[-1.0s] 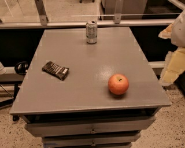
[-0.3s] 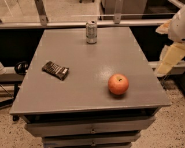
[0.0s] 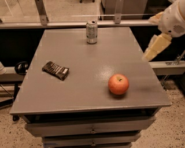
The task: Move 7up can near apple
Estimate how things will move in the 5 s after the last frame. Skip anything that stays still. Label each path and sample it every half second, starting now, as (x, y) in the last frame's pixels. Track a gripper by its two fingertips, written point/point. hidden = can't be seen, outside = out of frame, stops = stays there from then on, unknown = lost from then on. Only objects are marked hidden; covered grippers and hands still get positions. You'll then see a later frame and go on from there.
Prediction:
7up can: (92, 32) (92, 32) (92, 32) (92, 32) (92, 32) (92, 32) (92, 32) (92, 32) (97, 31) (107, 34) (118, 39)
robot gripper: (144, 59)/(149, 20) (129, 45)/(139, 12) (116, 40)/(129, 13) (104, 37)/(117, 17) (94, 38)/(106, 20) (88, 38)/(99, 22) (87, 35)/(95, 23) (87, 31)/(91, 24) (90, 30)/(94, 23) (100, 33)/(104, 26) (112, 39)/(115, 30)

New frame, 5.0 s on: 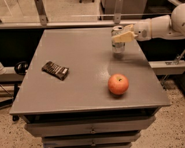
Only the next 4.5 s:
7up can: (118, 39) (131, 48) (136, 55) (137, 62) (135, 67) (135, 69) (134, 69) (134, 70) stops
robot gripper: (112, 39)/(115, 30) (126, 46)/(128, 38) (133, 54)/(134, 44) (135, 62)/(135, 50) (133, 69)/(132, 55) (133, 71)/(129, 56) (132, 72)/(128, 57) (137, 78)/(126, 55) (147, 84)/(129, 49) (153, 79)/(137, 44)

